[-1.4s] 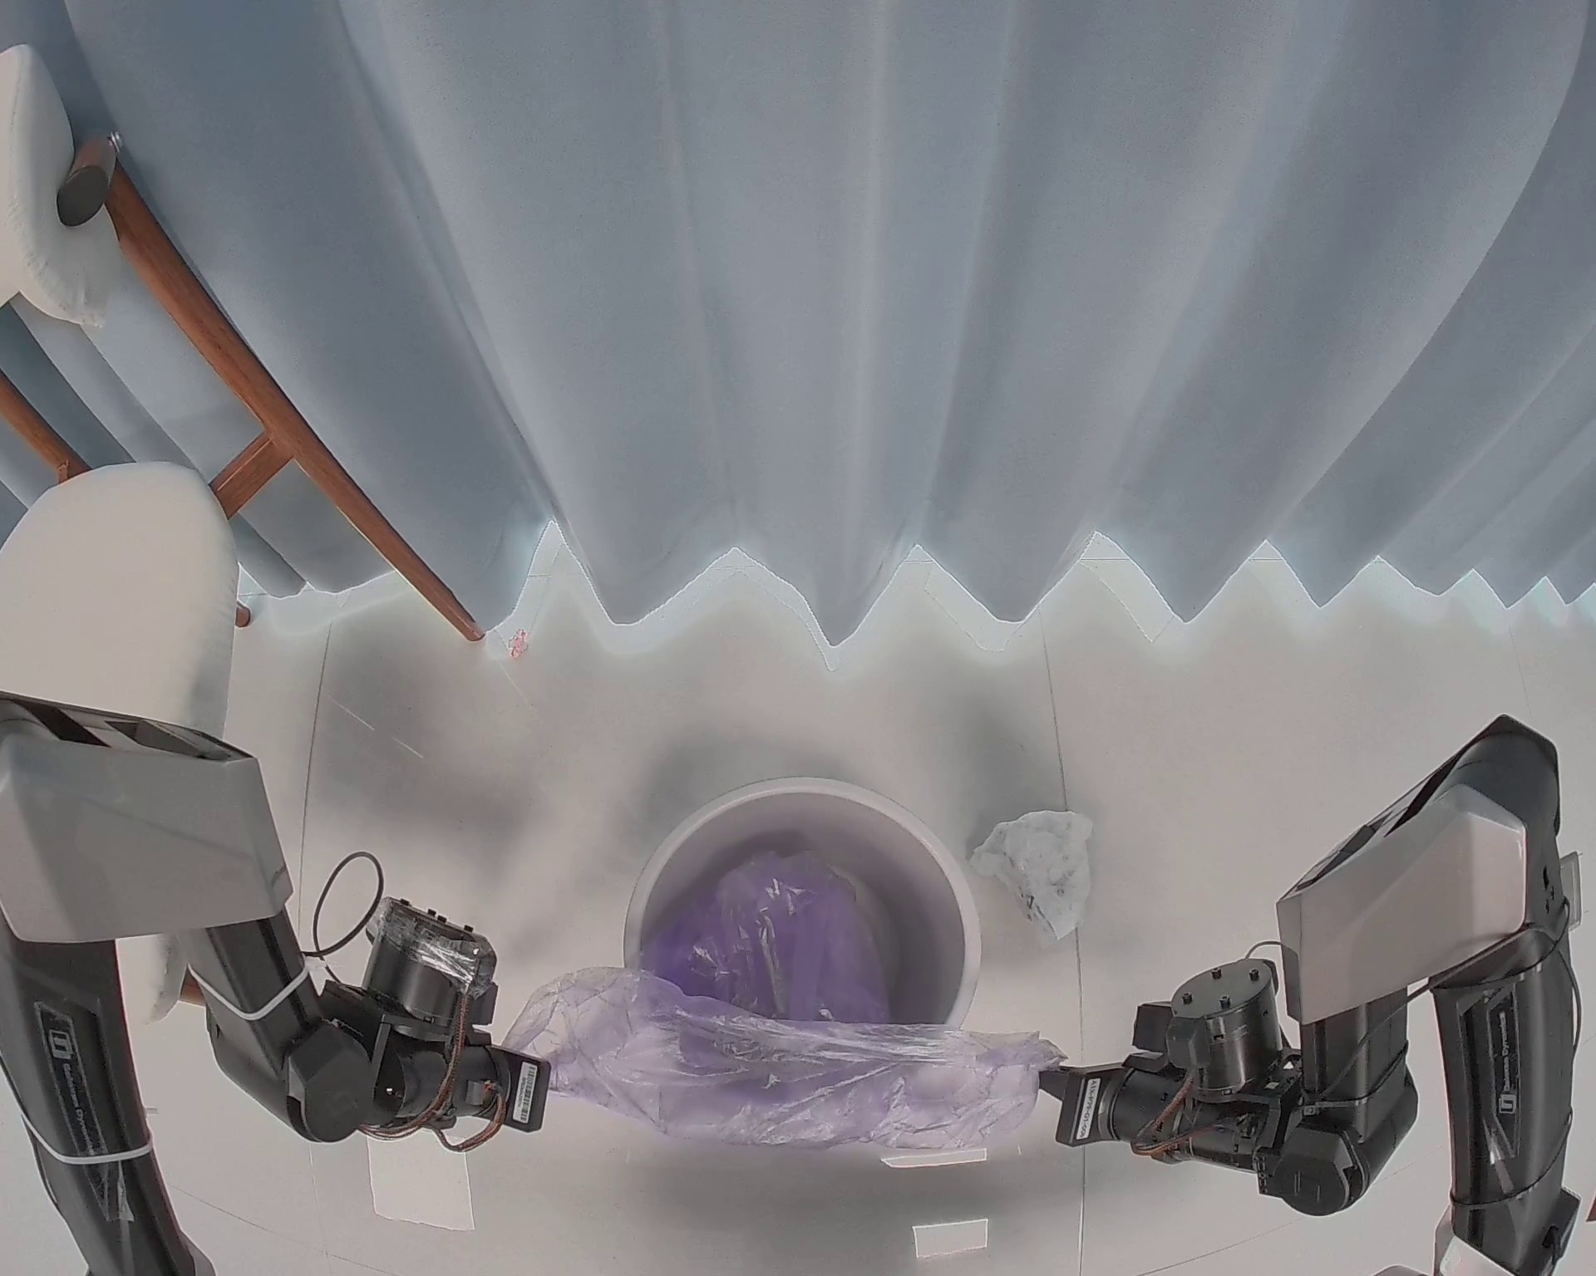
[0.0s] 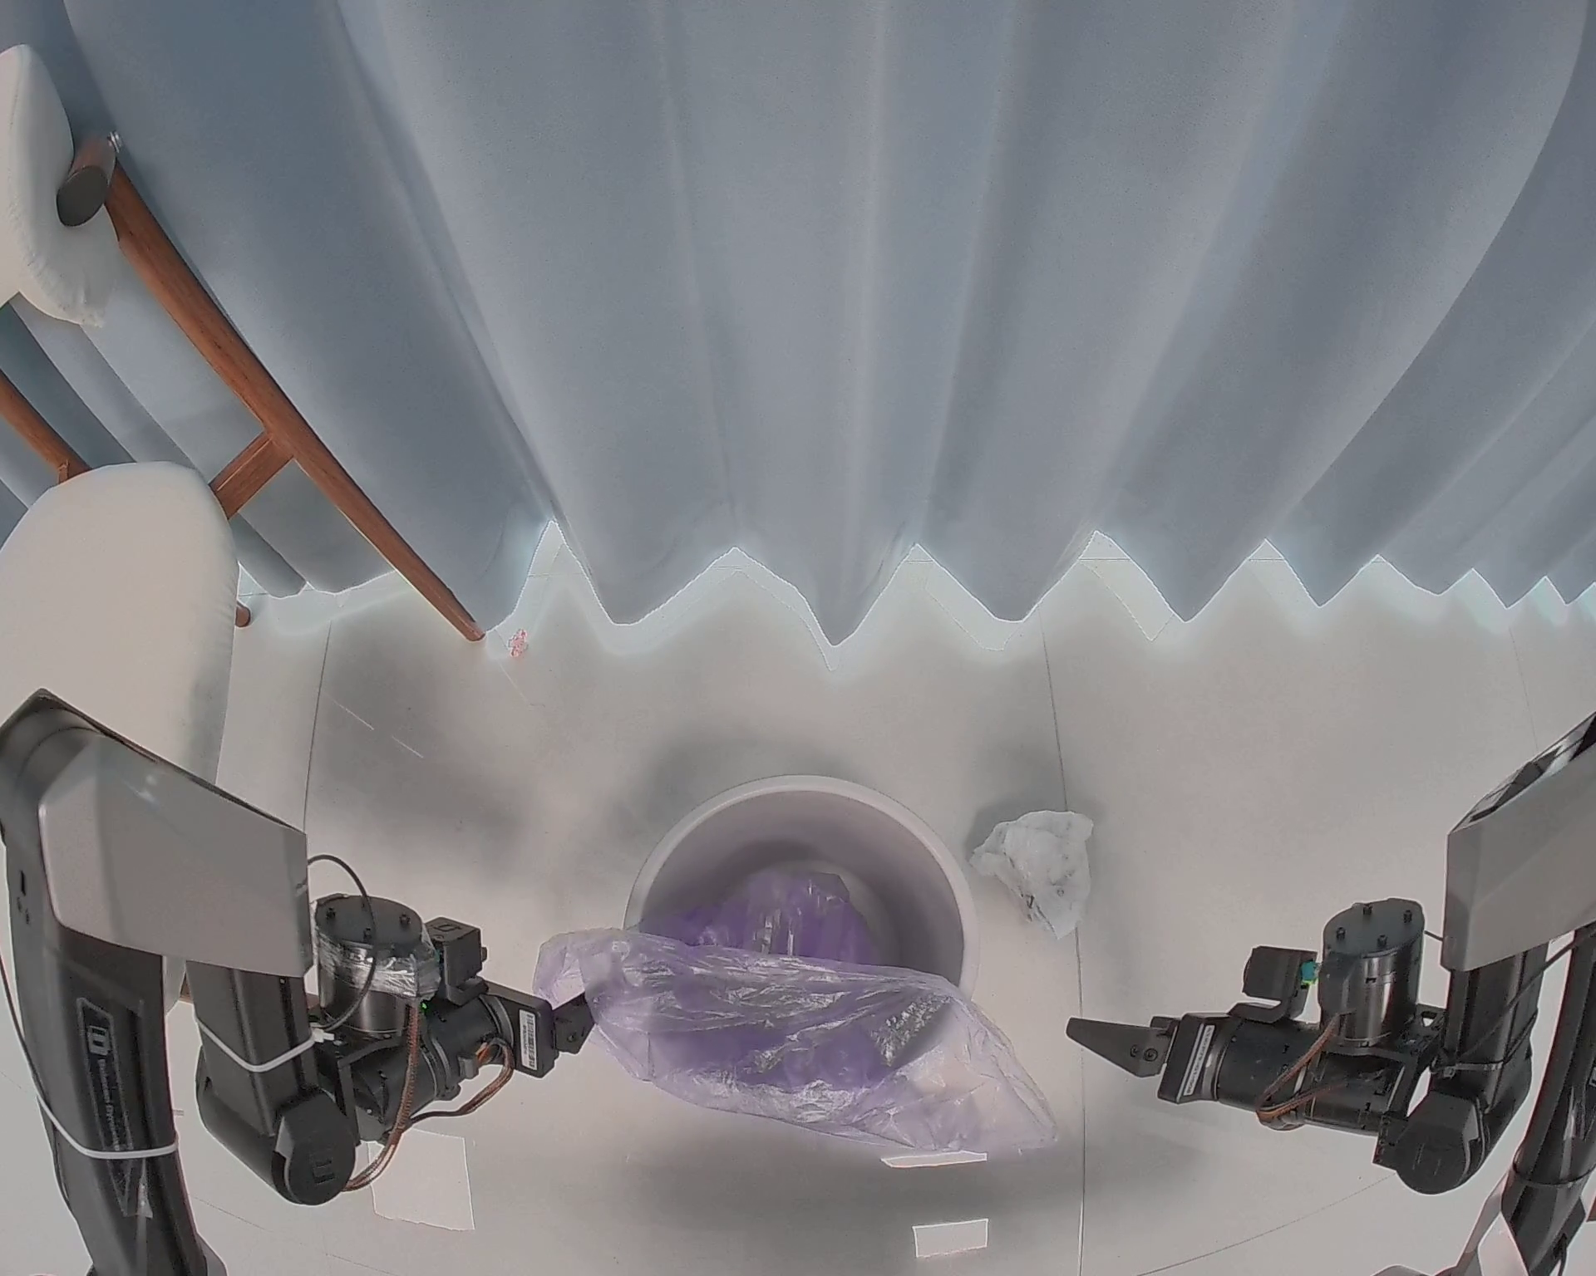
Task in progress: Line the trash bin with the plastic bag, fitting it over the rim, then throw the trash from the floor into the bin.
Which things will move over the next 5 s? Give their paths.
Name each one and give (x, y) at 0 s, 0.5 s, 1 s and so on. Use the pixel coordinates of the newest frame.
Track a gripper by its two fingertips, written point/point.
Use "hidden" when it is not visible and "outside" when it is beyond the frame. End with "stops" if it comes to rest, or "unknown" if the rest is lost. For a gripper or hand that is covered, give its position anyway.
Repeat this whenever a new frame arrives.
robot's left gripper: (486, 956)/(599, 991) (509, 857)/(620, 929) (508, 550)/(593, 545) (586, 436)/(650, 449) (540, 545)/(610, 602) (536, 665)/(619, 783) (568, 801)/(631, 929) (596, 833)/(664, 942) (656, 931)/(661, 940) (647, 903)/(654, 912) (617, 867)/(692, 960)
robot's right gripper: (1078, 1035)/(1159, 1034) (1105, 970)/(1151, 949) (1160, 826)/(1188, 822) (1180, 703)/(1201, 713) (1208, 636)/(1228, 639) (1192, 712)/(1224, 692) (1146, 814)/(1180, 776) (1128, 843)/(1164, 800) (1124, 851)/(1160, 806) (1119, 862)/(1155, 815) (1116, 866)/(1152, 819)

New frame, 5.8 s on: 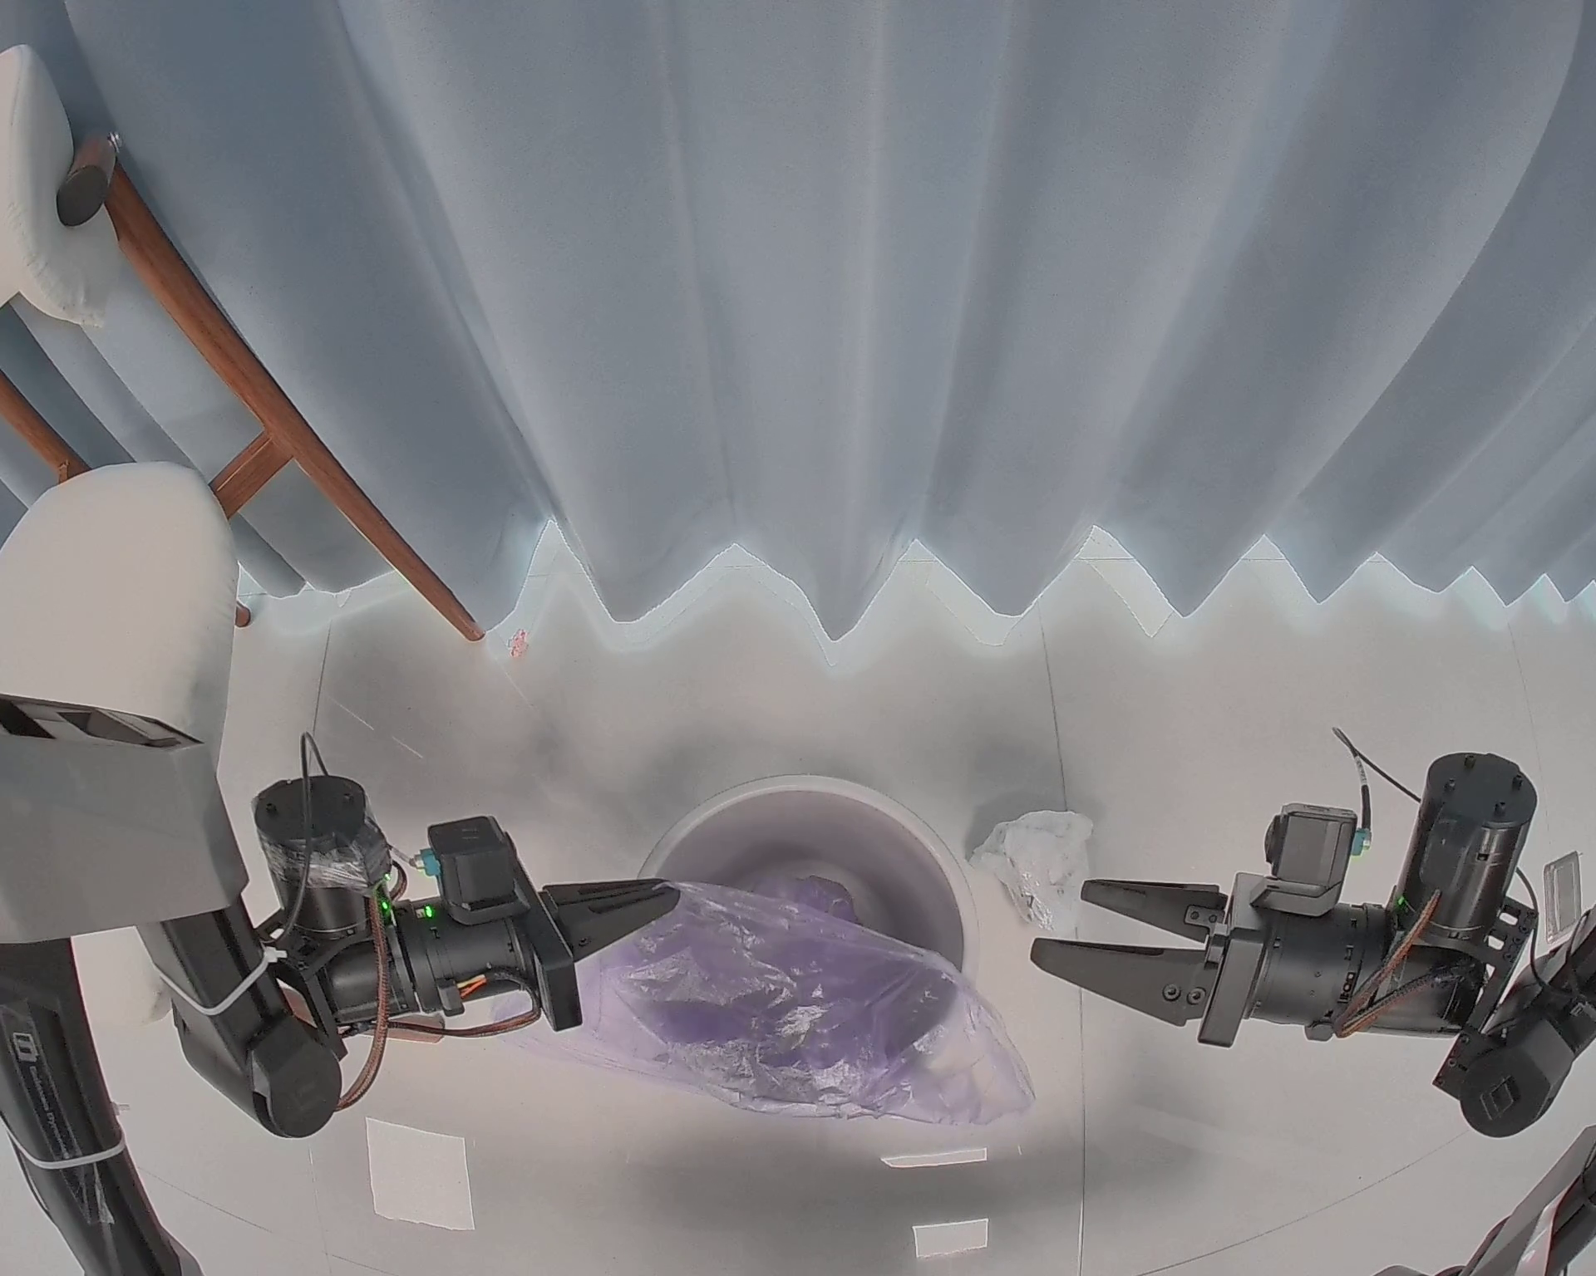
purple plastic bag: (778, 1002) (767, 990) (755, 979) (748, 971) (753, 966) (773, 952) (783, 937) (783, 938) (783, 940) (786, 933) (788, 925)
robot's left gripper: (668, 890)/(671, 895) (651, 823)/(655, 828) (648, 815)/(652, 820) (651, 818)/(655, 824) (650, 814)/(654, 819) (667, 798)/(671, 801) (661, 773)/(664, 773) (657, 792)/(659, 792) (653, 812)/(656, 811) (587, 763)/(607, 766) (583, 852)/(653, 880)
robot's right gripper: (1044, 956)/(1091, 900) (947, 996)/(1004, 916) (893, 944)/(951, 871) (865, 940)/(924, 867) (923, 878)/(927, 875) (965, 800)/(968, 799) (953, 741)/(955, 742) (933, 758)/(936, 759) (923, 787)/(925, 788) (936, 757)/(939, 758) (944, 727)/(947, 729)

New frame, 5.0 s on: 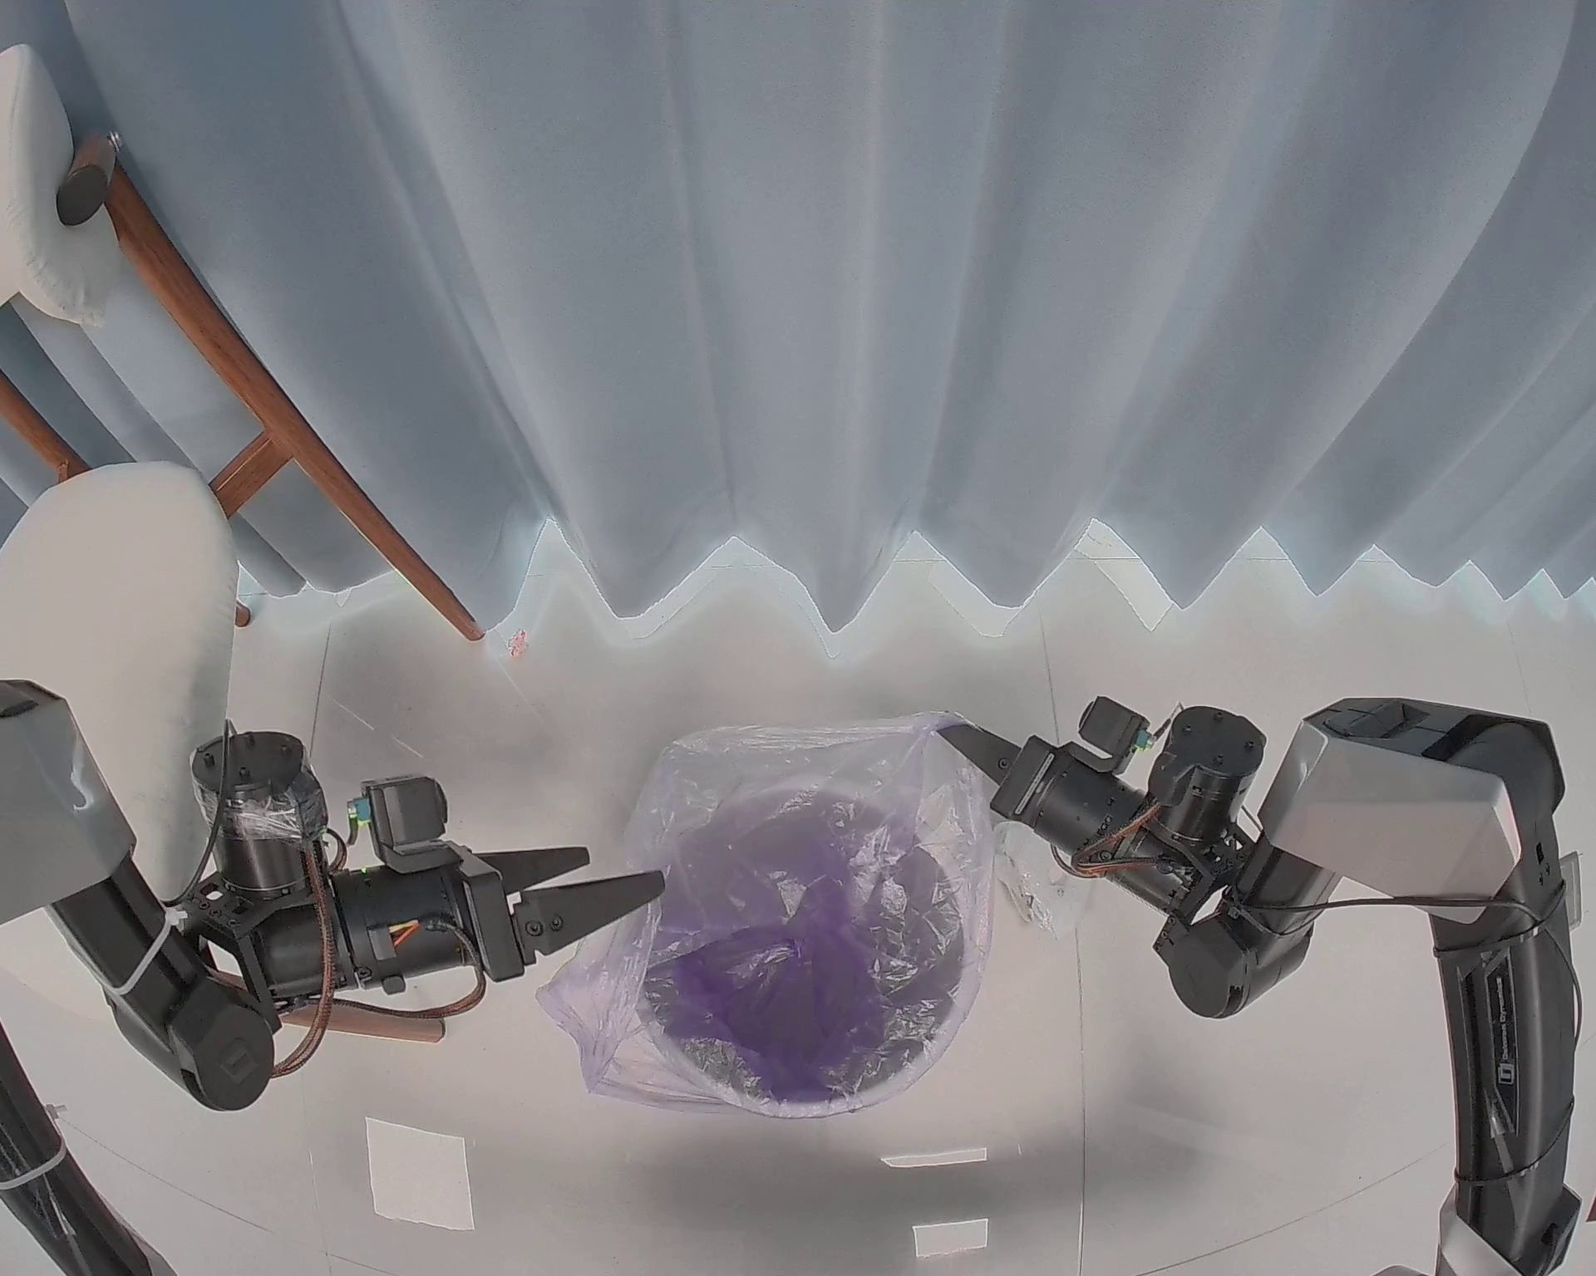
purple plastic bag: (788, 925) (788, 927) (788, 925) (784, 896) (788, 892) (788, 907) (788, 925) (791, 933) (793, 937) (793, 927) (791, 925)
robot's left gripper: (583, 852)/(653, 880) (578, 891)/(669, 927) (622, 903)/(630, 906) (609, 815)/(613, 815) (619, 814)/(623, 813) (621, 834)/(624, 833) (619, 862)/(622, 861) (607, 879)/(610, 878) (612, 891)/(615, 890) (589, 904)/(638, 881) (560, 859)/(607, 829)
robot's right gripper: (944, 727)/(947, 729) (933, 732)/(937, 733) (934, 731)/(937, 732) (950, 708)/(953, 709) (965, 703)/(968, 704) (962, 731)/(964, 733) (960, 761)/(963, 763) (967, 772)/(970, 774) (970, 775)/(973, 776) (955, 751)/(1005, 786) (992, 693)/(1023, 755)

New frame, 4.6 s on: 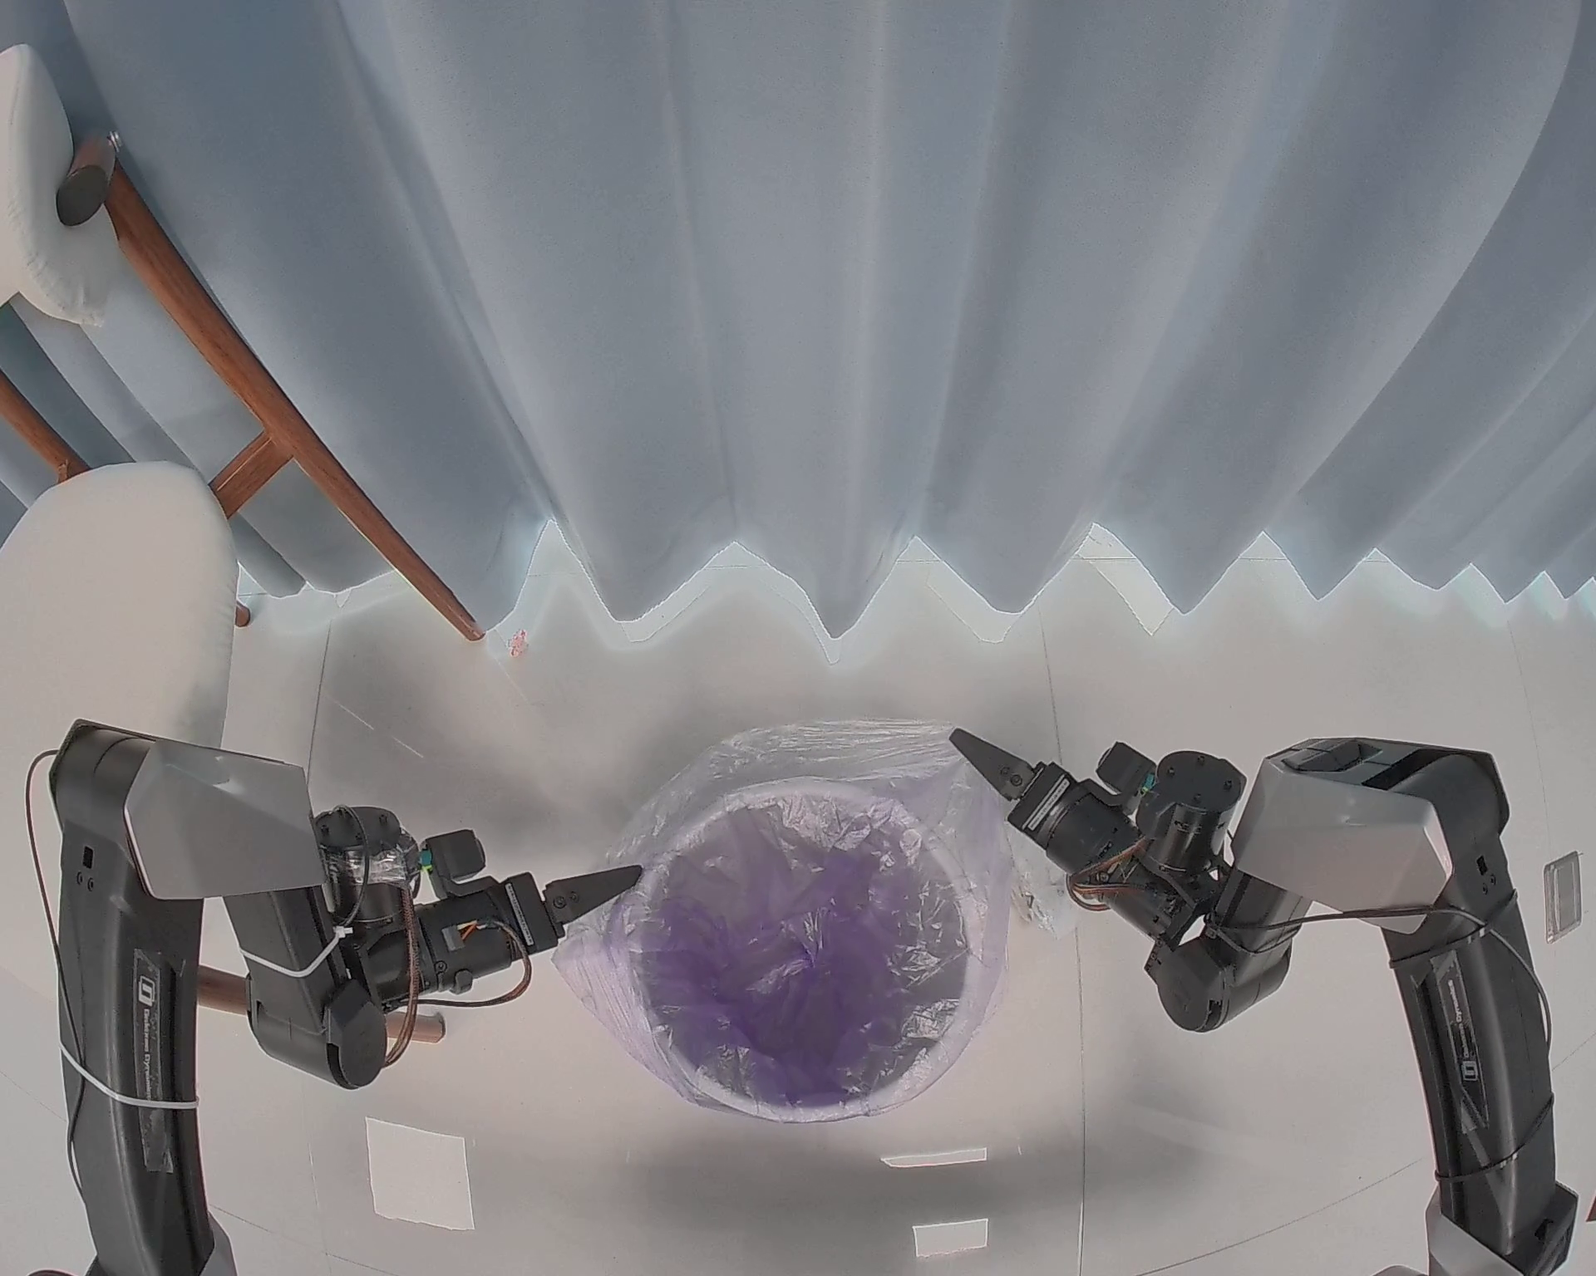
robot's left gripper: (585, 899)/(636, 875) (559, 852)/(606, 822) (578, 949)/(638, 952) (588, 985)/(662, 988) (597, 999)/(600, 999) (596, 1007)/(599, 1006) (602, 990)/(606, 989) (601, 990)/(626, 988) (537, 963)/(616, 956) (522, 843)/(599, 836) (563, 749)/(629, 737)
robot's right gripper: (960, 740)/(1007, 780) (997, 685)/(1027, 749) stops

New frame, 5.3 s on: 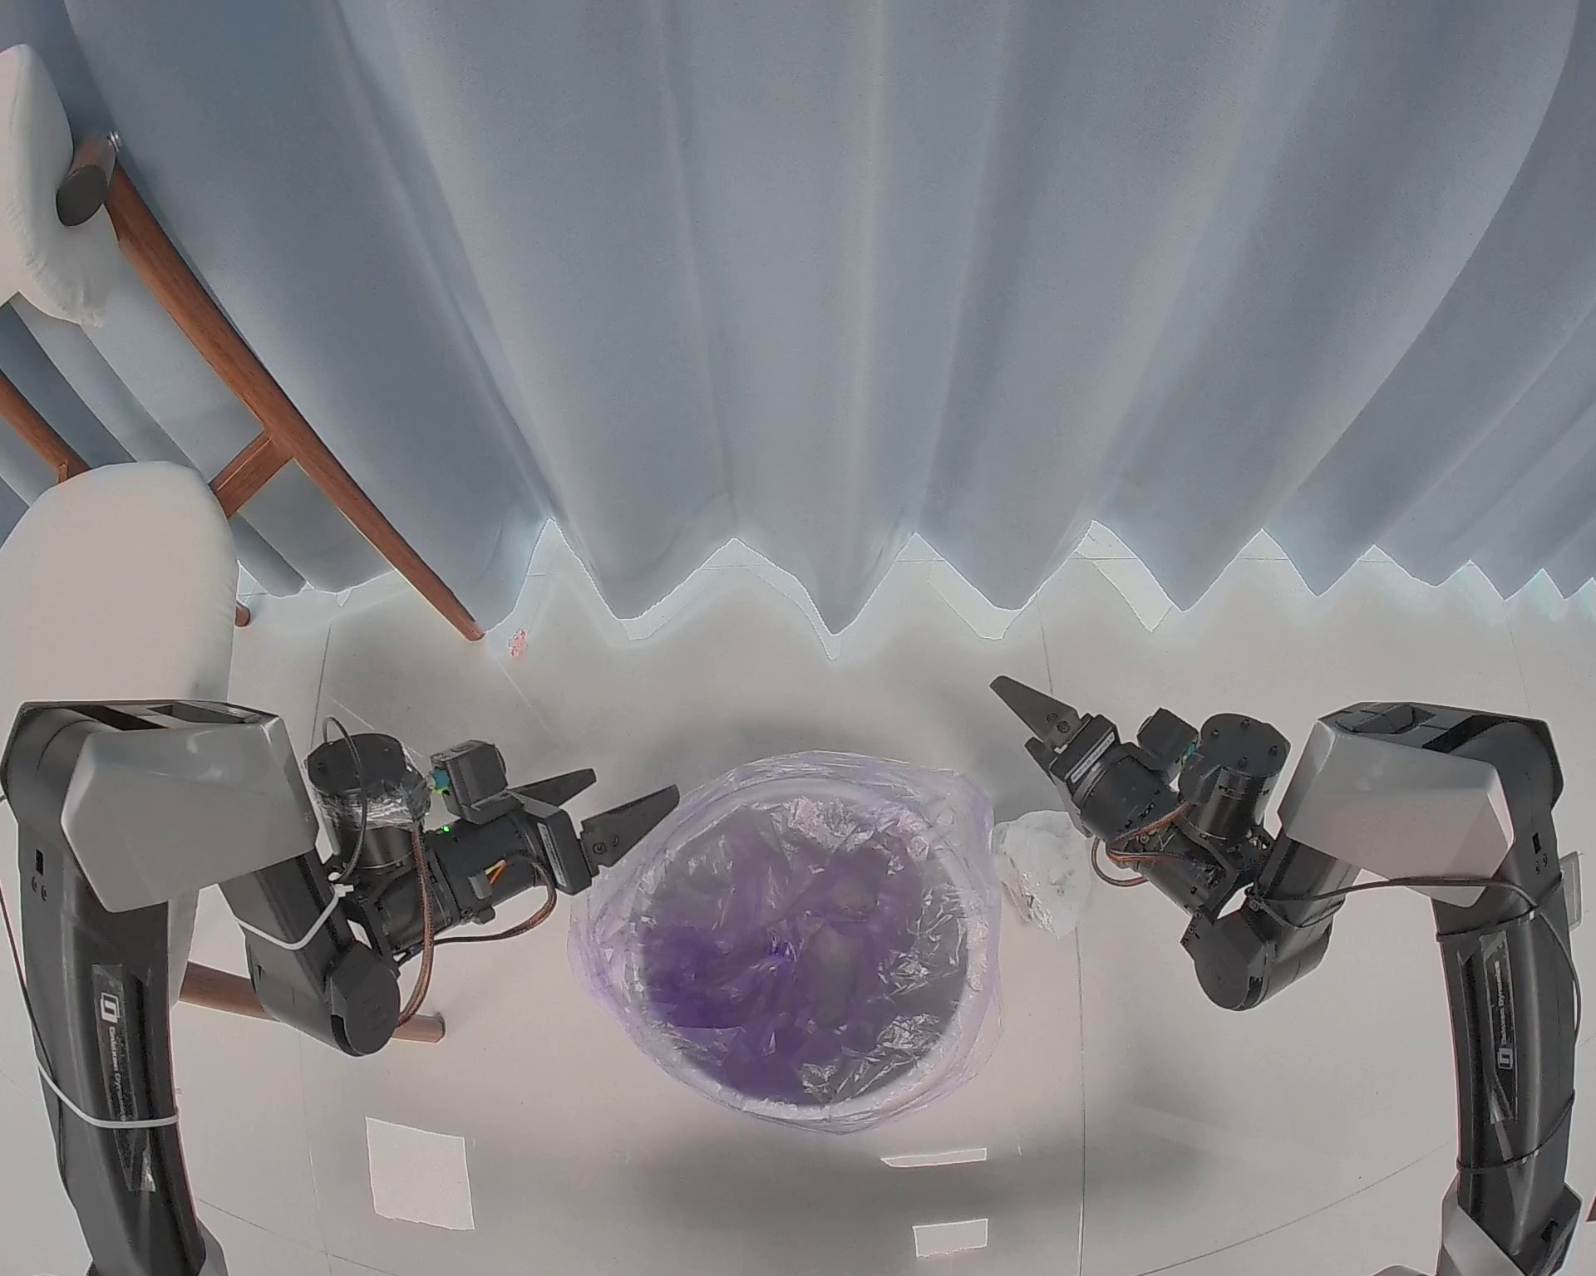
robot's left gripper: (591, 775)/(669, 794) (620, 803)/(700, 828) (627, 791)/(704, 806) (625, 783)/(700, 795) (621, 780)/(693, 784) (620, 782)/(692, 786) (651, 787)/(655, 787) (640, 797)/(643, 796) (647, 820)/(650, 820) (633, 821)/(656, 818) (606, 789)/(681, 777)

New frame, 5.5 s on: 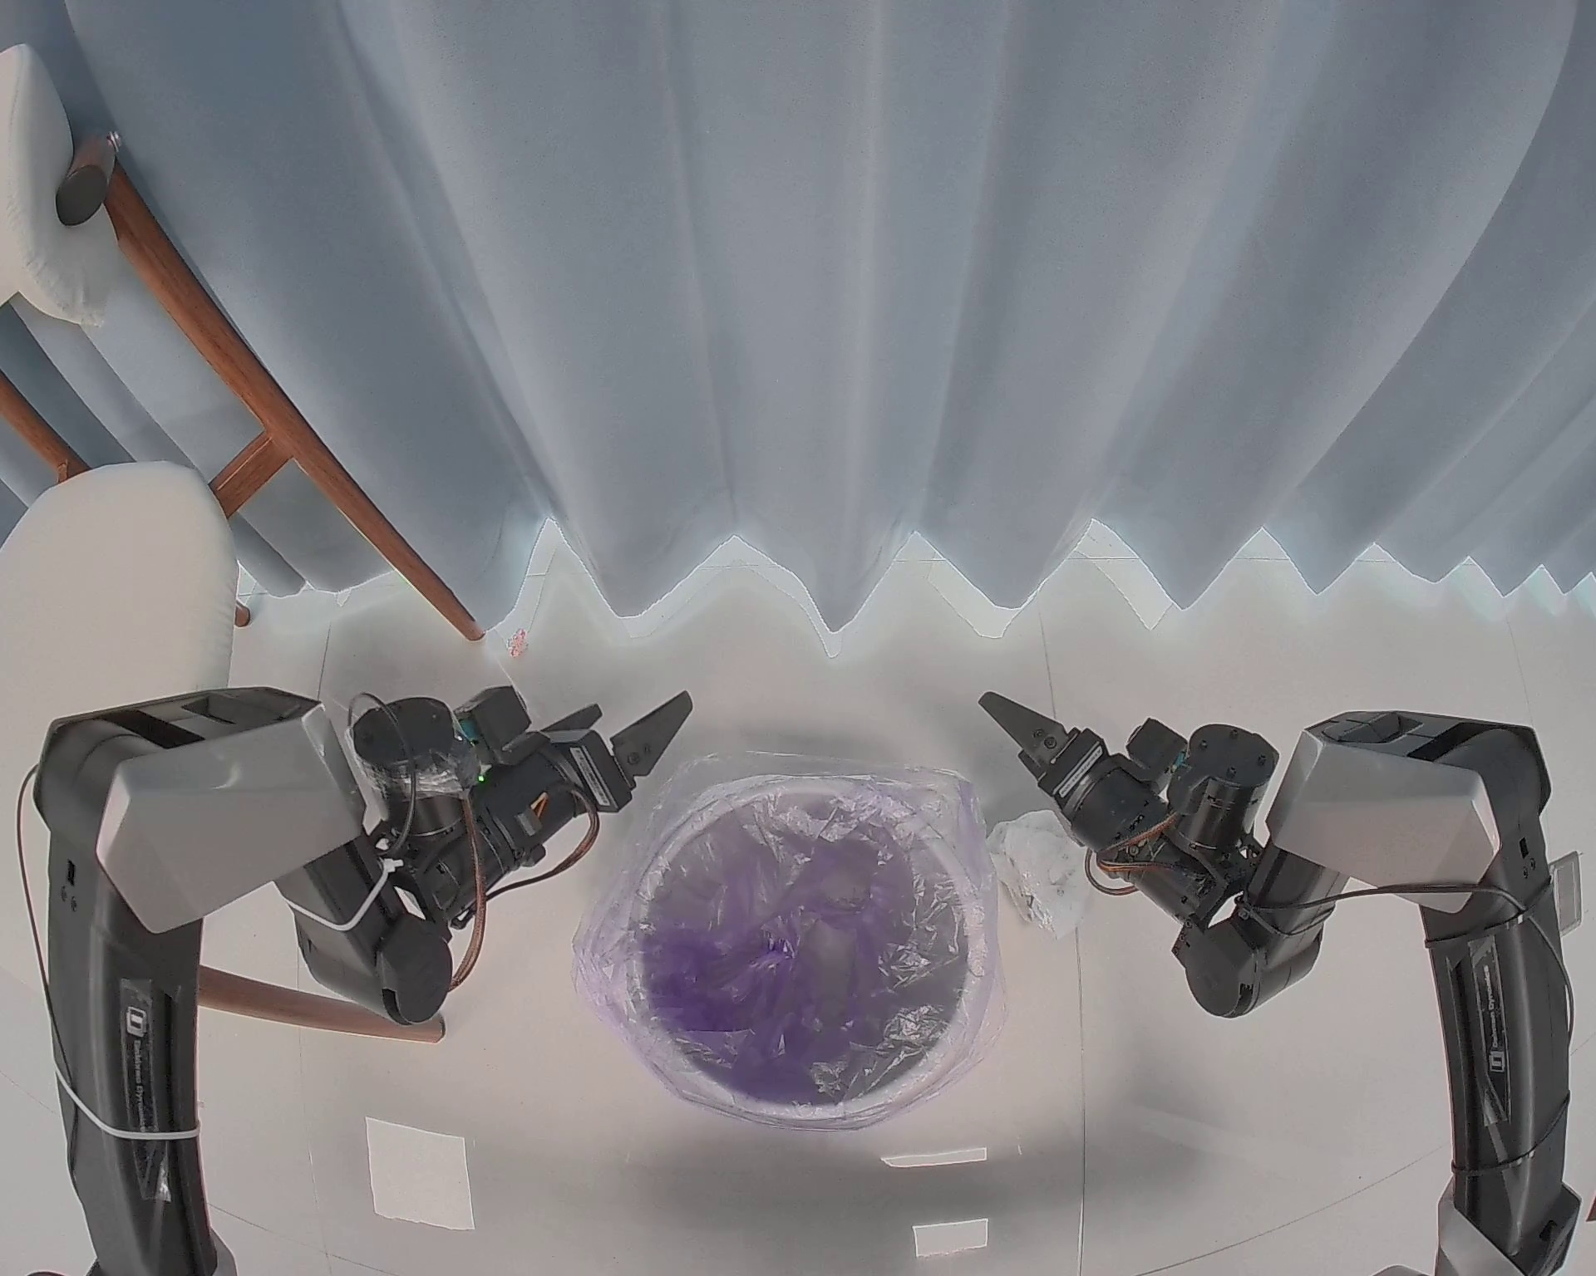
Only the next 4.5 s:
purple plastic bag: (793, 940) (793, 940) (793, 940) (765, 940) (672, 942) (648, 900) (646, 832) (647, 819) (648, 805) (652, 805)
robot's left gripper: (595, 708)/(681, 699) (591, 522)/(689, 496) (551, 382)/(621, 303) (567, 373)/(638, 290) (587, 408)/(686, 356) (613, 424)/(717, 376) (621, 447)/(728, 405) (631, 477)/(740, 442) (638, 491)/(748, 460) (642, 501)/(755, 476)
robot's right gripper: (990, 704)/(1026, 760) (989, 705)/(1026, 759) (991, 694)/(1027, 751) (990, 651)/(1010, 719) (948, 762)/(1006, 806) (907, 839)/(975, 863) (885, 899)/(960, 913) (837, 901)/(920, 904) (827, 875)/(912, 881) (863, 852)/(953, 871)

